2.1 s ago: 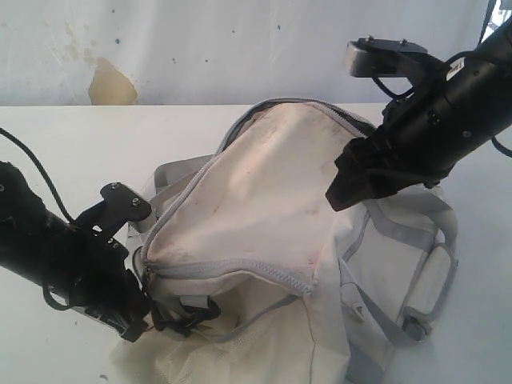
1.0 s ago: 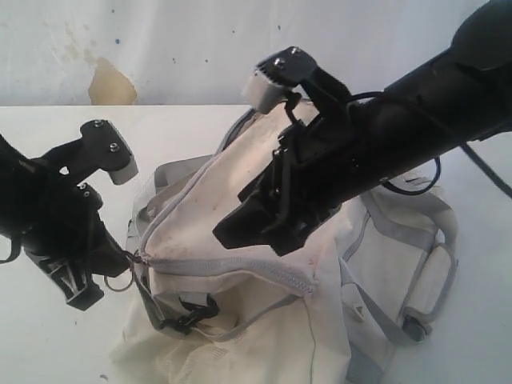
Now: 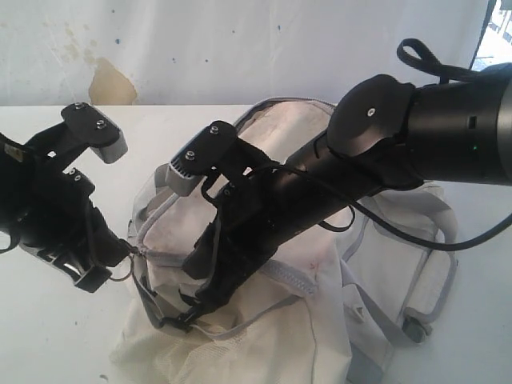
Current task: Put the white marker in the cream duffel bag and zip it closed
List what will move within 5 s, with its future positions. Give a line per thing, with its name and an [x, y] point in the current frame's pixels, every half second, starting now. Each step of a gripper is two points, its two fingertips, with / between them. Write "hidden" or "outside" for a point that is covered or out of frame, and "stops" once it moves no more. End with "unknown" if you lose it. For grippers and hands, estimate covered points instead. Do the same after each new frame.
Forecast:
cream duffel bag: [282, 256] [282, 256] [282, 255] [281, 254] [276, 253] [255, 253] [252, 256] [251, 257] [244, 261] stops
robot's left gripper: [120, 255]/[122, 257] [112, 228]/[115, 230] [116, 191]/[119, 193] [138, 165]/[140, 167] [170, 126]/[172, 128] [105, 109]/[107, 110] [58, 122]/[61, 122] [36, 148]/[39, 148] [1, 153]/[5, 153] [33, 140]/[36, 141] [53, 129]/[56, 130]
robot's right gripper: [184, 275]/[197, 252] [195, 280]/[197, 275] [200, 289]/[202, 284] [202, 287]/[204, 281] [219, 293]/[220, 287] [258, 305]/[259, 299] [312, 263]/[313, 259] [326, 209]/[327, 205] [307, 226]/[308, 223] [294, 228]/[320, 204] [209, 192]/[243, 171]

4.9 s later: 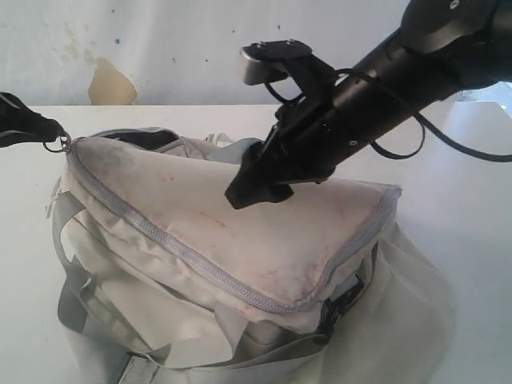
cream duffel bag: [244, 262] [244, 262] [244, 262] [244, 262] [244, 263] [244, 266] [248, 266] [242, 256] [238, 251] [237, 254] [237, 255]
robot's left gripper: [52, 132]/[54, 132] [63, 122]/[65, 122] [65, 121]/[68, 121] [67, 124]/[70, 124] [60, 120]/[62, 120] [59, 123]/[61, 123] [86, 115]/[88, 116] [112, 97]/[114, 97] [115, 95]/[117, 95] [63, 83]/[91, 84] [25, 100]/[25, 100]
robot's right gripper: [229, 201]/[261, 182] [144, 187]/[188, 158] [96, 196]/[143, 161] [108, 223]/[132, 203] [114, 222]/[119, 218] [112, 250]/[116, 245] [133, 258]/[135, 252] [144, 270]/[145, 264] [147, 273]/[149, 267] [113, 290]/[157, 241] [171, 222]/[195, 215]

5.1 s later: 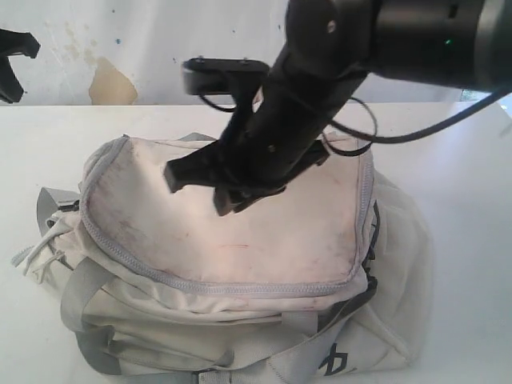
robot's left gripper: [21, 99]/[21, 99] outside outside outside outside outside outside outside outside outside outside
robot's right gripper: [209, 212]/[223, 209] [414, 159]/[414, 159] [491, 189]/[491, 189] outside outside outside outside outside outside outside outside

